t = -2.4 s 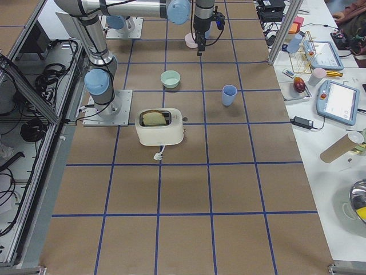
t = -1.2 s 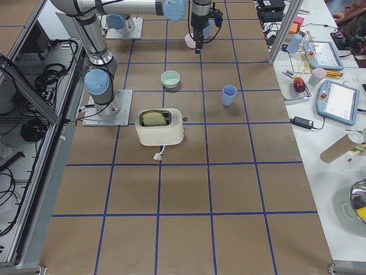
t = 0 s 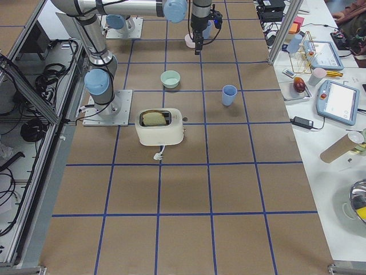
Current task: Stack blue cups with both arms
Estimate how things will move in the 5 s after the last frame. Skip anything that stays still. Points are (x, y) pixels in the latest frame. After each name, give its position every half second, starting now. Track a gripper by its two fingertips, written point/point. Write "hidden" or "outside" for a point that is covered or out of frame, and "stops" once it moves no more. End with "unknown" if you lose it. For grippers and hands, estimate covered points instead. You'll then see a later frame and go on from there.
blue cup: (229, 95) (229, 95) (229, 95) (229, 95) (229, 95) (229, 95) (229, 95) (228, 96) (226, 94) (225, 86) (219, 73)
blue cup: (206, 30) hidden hidden hidden (206, 30) (207, 29) (213, 24) (210, 35) (200, 47) (196, 54) (195, 56)
robot's left gripper: outside outside outside/(204, 2) (211, 16)/(213, 24) (207, 25)/(208, 31) (208, 29)/(208, 29) (214, 24)/(214, 25) (212, 34)/(212, 34) (199, 49)/(199, 49) (197, 55)/(197, 55) (195, 50)/(197, 56)
robot's right gripper: (195, 43)/(197, 55) (196, 43)/(198, 55) (214, 55)/(216, 67) (235, 72)/(239, 84) (242, 85)/(247, 96) (234, 90)/(239, 102) (227, 92)/(231, 105) (225, 94)/(228, 104) (225, 98)/(226, 101) (226, 93)/(226, 93) (224, 81)/(224, 82)

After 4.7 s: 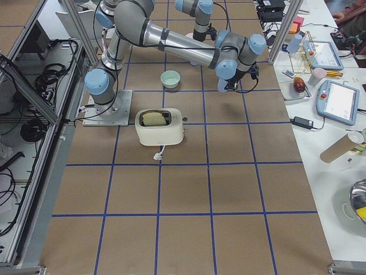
blue cup: (225, 82) (216, 66) (207, 50) (198, 33) (195, 38) (195, 42) (195, 46) (195, 49) stops
robot's left gripper: (195, 55)/(196, 56) (196, 39)/(199, 47) outside/(198, 7) outside outside stops
robot's right gripper: (226, 88)/(226, 89) (223, 74)/(223, 75) (214, 51)/(214, 51) (199, 37)/(199, 38) (195, 42)/(195, 42) (194, 45)/(194, 45) (194, 46)/(194, 46) (195, 45)/(195, 47) (198, 44)/(198, 49) (196, 38)/(196, 49) (194, 41)/(195, 52)

